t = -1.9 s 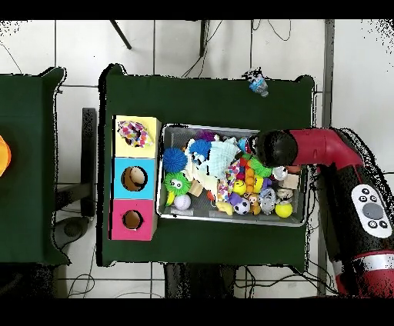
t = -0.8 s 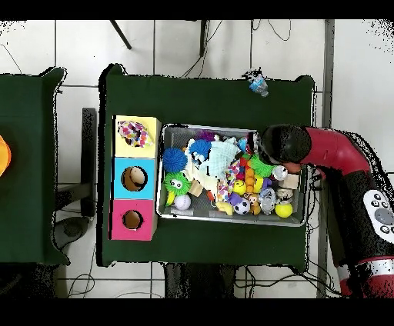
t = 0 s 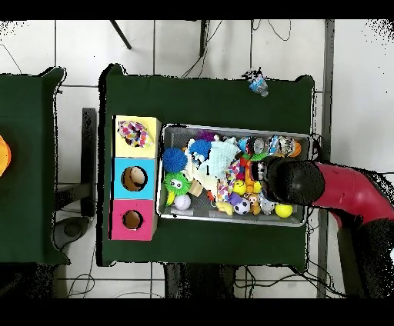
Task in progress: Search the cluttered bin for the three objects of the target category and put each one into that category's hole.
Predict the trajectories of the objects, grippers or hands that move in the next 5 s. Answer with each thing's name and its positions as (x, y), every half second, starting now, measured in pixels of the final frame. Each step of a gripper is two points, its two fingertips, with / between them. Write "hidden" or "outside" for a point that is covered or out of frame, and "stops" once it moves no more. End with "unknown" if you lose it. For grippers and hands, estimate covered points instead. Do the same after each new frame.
gripper: (265, 163)/(265, 163) (266, 174)/(266, 174) (258, 188)/(258, 188) (254, 196)/(254, 196) (254, 201)/(254, 201) (251, 208)/(251, 208) (244, 213)/(244, 213) (246, 204)/(246, 204) (257, 188)/(257, 188) (262, 181)/(262, 181) (261, 180)/(261, 180)

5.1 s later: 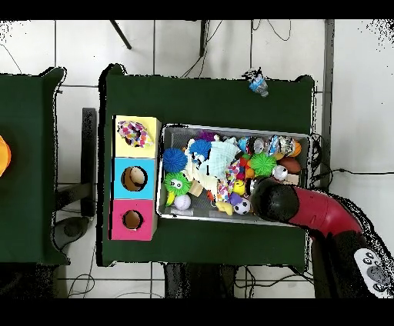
gripper: (261, 180)/(261, 180) (261, 180)/(261, 180) (254, 180)/(267, 180) (251, 188)/(264, 188) (238, 208)/(250, 208) (232, 217)/(244, 218) (231, 214)/(242, 214) (227, 212)/(238, 212) (226, 212)/(237, 212) (227, 216)/(238, 216) (226, 220)/(238, 221)

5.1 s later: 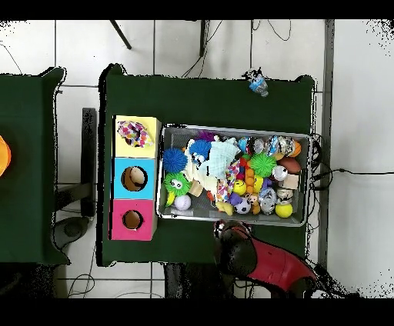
red ball: (213, 195) (213, 195) (213, 195) (213, 195) (212, 196) hidden hidden (207, 201) (207, 201) hidden hidden
gripper: (226, 221)/(238, 221) (224, 220)/(236, 221) (226, 211)/(238, 212) (230, 203)/(242, 204) (221, 201)/(233, 201) (212, 198)/(223, 199) (213, 195)/(225, 196) (220, 193)/(232, 194) (223, 189)/(235, 190) (217, 188)/(229, 189) (215, 188)/(227, 189)

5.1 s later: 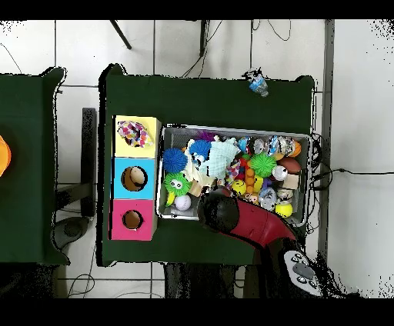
polka-dot cloth: (227, 179) (227, 179) (228, 180) (228, 180) (228, 180) (232, 175) (216, 169) (199, 162) (182, 153) (174, 147) (168, 140)
gripper: (215, 189)/(227, 190) (217, 192)/(228, 193) (220, 195)/(231, 197) (224, 196)/(224, 196) (224, 196)/(224, 196) (225, 188)/(225, 188) (211, 192)/(211, 192) (195, 186)/(195, 186) (172, 175)/(172, 175) (165, 167)/(165, 167) (164, 158)/(164, 158)

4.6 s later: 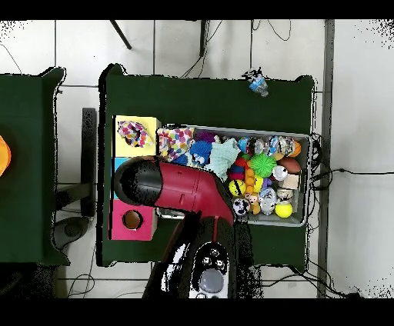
polka-dot cloth: (175, 146) (167, 139) (156, 136) (149, 128) (151, 125) (157, 129) (153, 129) (144, 121) (145, 113) (150, 109) (151, 108)
gripper: (166, 165)/(166, 165) (161, 158)/(161, 158) (147, 159)/(147, 159) (140, 149)/(140, 149) (141, 144)/(141, 144) (145, 146)/(145, 146) (137, 144)/(137, 144) (123, 140)/(123, 140) (134, 130)/(134, 130) (147, 124)/(147, 124) (146, 124)/(146, 124)

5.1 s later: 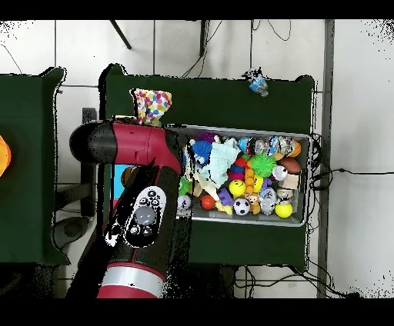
polka-dot cloth: (151, 108) (148, 109) (149, 108) (153, 106) (154, 106) (158, 110) (163, 115) (163, 116) (161, 117) (158, 121) (156, 124)
gripper: (144, 125)/(144, 125) (135, 125)/(135, 125) (140, 124)/(140, 124) (146, 121)/(146, 121) (146, 121)/(146, 121) (147, 125)/(147, 125) (149, 132)/(149, 132) (148, 132)/(148, 132) (147, 132)/(147, 132) (143, 136)/(143, 136) (141, 138)/(141, 138)

